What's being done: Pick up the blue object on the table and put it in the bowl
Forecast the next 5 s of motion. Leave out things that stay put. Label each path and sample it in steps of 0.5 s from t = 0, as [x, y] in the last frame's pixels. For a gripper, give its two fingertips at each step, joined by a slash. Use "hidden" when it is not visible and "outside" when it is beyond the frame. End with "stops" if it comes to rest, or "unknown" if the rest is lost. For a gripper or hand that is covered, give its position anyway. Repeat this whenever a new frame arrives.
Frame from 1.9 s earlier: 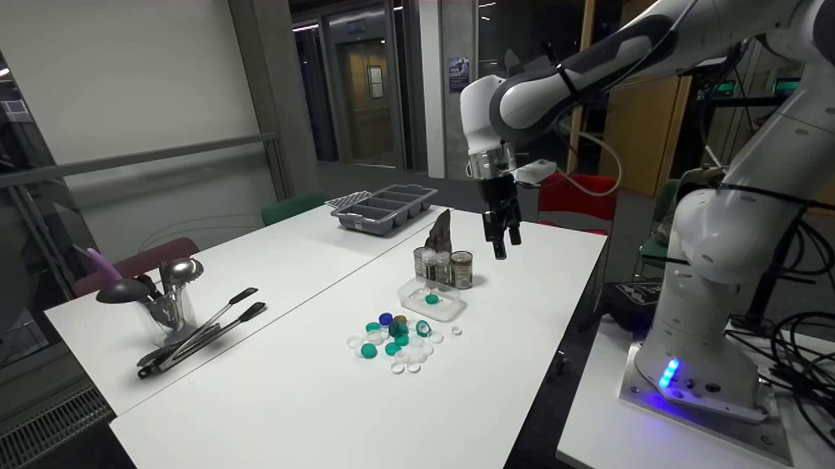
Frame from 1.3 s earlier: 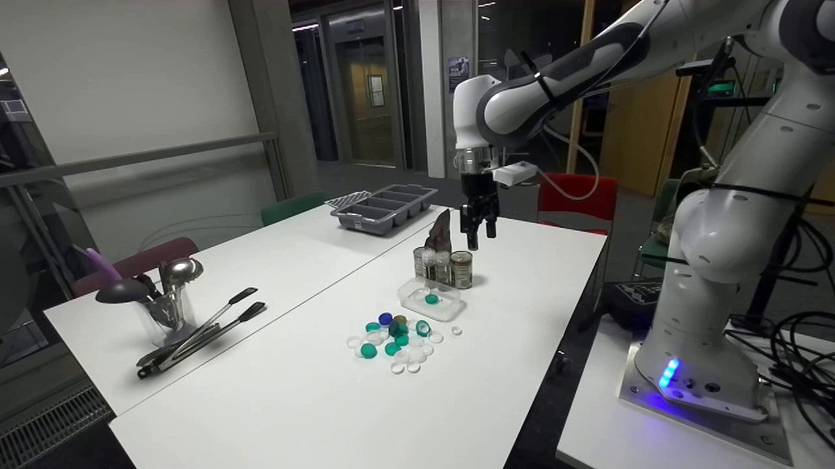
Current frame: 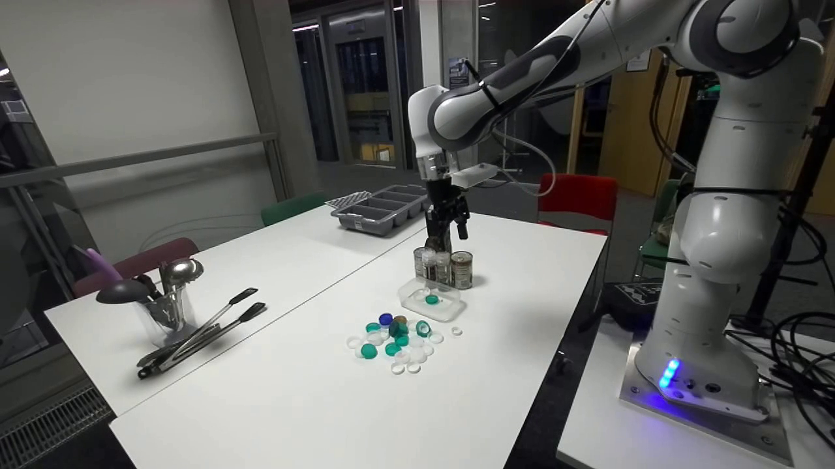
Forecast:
gripper: [463, 239]/[444, 253] [435, 255]/[417, 268] [416, 265]/[398, 281] [412, 276]/[393, 293] [412, 278]/[393, 294] [412, 286]/[394, 302] [406, 302]/[389, 319] [398, 301]/[381, 318] [400, 298]/[383, 315] [401, 299]/[384, 317] [399, 306]/[387, 318]

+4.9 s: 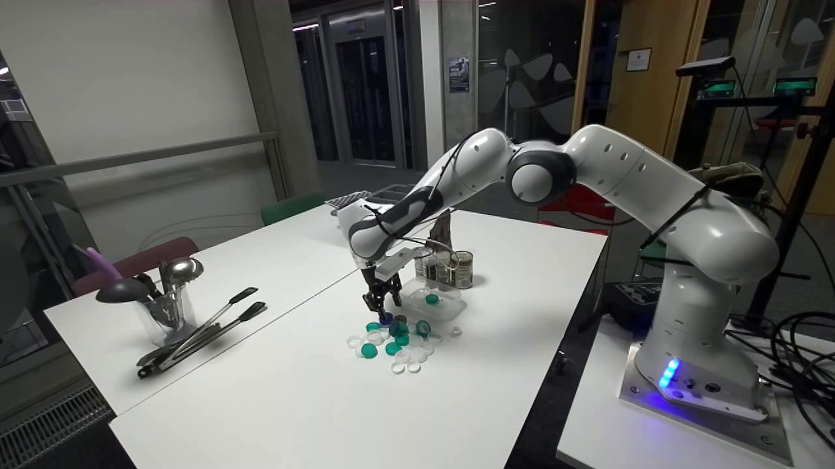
blue bottle cap: [386, 318] [386, 318] [386, 318] [386, 317] [386, 317] [381, 313] [389, 314] [400, 316] [411, 322] [417, 309] [422, 290]
gripper: [399, 305]/[386, 318] [398, 306]/[386, 318] [397, 308]/[388, 317] [394, 312]/[391, 315] [393, 313]/[392, 313] [387, 311]/[386, 312] [388, 307]/[387, 307] [407, 312]/[406, 313] [417, 318]/[417, 319] [424, 309]/[424, 309] [426, 286]/[426, 286]

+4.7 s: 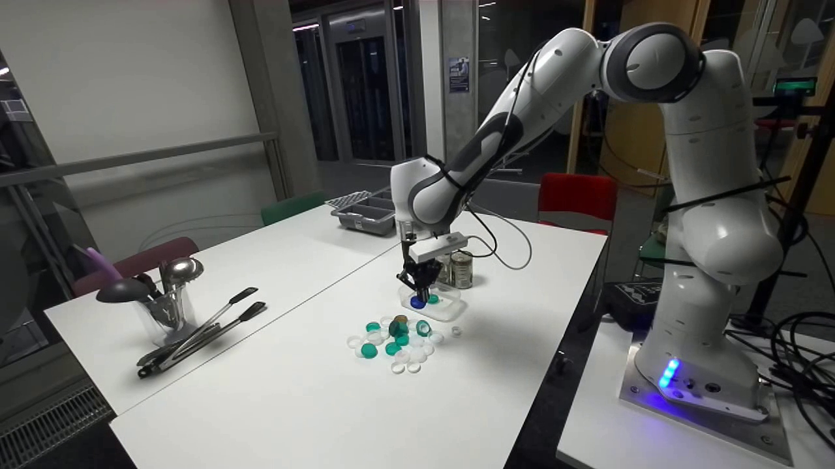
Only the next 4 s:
blue bottle cap: [417, 302] [425, 284] [431, 274] [436, 279] [434, 283] [432, 288] [431, 295] [435, 302] [437, 304]
gripper: [424, 301]/[423, 301] [430, 281]/[429, 281] [439, 274]/[438, 274] [445, 281]/[444, 281] [442, 286]/[442, 286] [438, 287]/[437, 287] [434, 291]/[433, 291] [440, 292]/[423, 291] [446, 294]/[416, 300]

